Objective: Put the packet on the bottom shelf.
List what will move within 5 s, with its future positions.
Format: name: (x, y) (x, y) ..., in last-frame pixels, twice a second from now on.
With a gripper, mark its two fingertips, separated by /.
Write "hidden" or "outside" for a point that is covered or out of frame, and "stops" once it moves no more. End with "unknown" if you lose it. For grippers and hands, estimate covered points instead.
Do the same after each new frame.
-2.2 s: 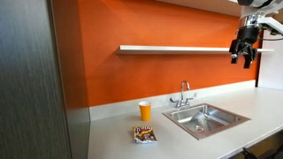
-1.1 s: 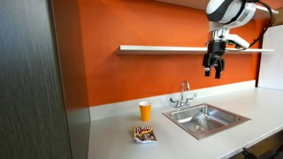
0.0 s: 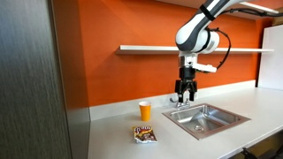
gripper: (191, 101)/(182, 102) (180, 110)/(171, 113) (172, 117)/(163, 121) (166, 122)/(156, 126) (159, 127)/(149, 131) (155, 129)/(145, 133) (154, 130)/(144, 135) (153, 132)/(143, 137) (152, 131)/(141, 136) (151, 131)/(141, 136) (149, 133)/(142, 136)

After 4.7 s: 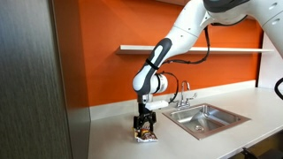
snack packet: (145, 135) (144, 133) (144, 132) (144, 129) (147, 122) (154, 113) (163, 98) (169, 74) (168, 55) (162, 42) (156, 30)
gripper: (151, 131)/(140, 136) (148, 133)/(143, 135) (146, 130)/(145, 131) (146, 127)/(146, 127) (147, 120)/(147, 120) (155, 114)/(155, 114) (166, 99)/(166, 99) (174, 73)/(173, 73) (172, 50)/(171, 50) (165, 32)/(164, 32) (158, 27)/(158, 27)

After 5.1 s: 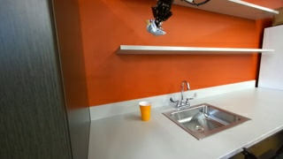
snack packet: (155, 28) (152, 35) (150, 39) (149, 41) stops
gripper: (157, 28)/(157, 28) (154, 35)/(154, 35) (152, 39)/(152, 39) (151, 41)/(151, 41) (152, 42)/(149, 42) (154, 40)/(145, 40) (157, 37)/(147, 37) (159, 33)/(149, 33) (166, 29)/(155, 28) (181, 31)/(169, 30) (197, 49)/(185, 48)

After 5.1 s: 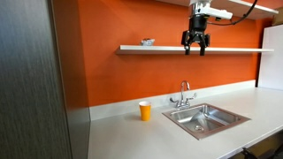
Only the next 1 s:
gripper: (201, 56)/(188, 55) (208, 74)/(195, 74) (209, 79)/(197, 79)

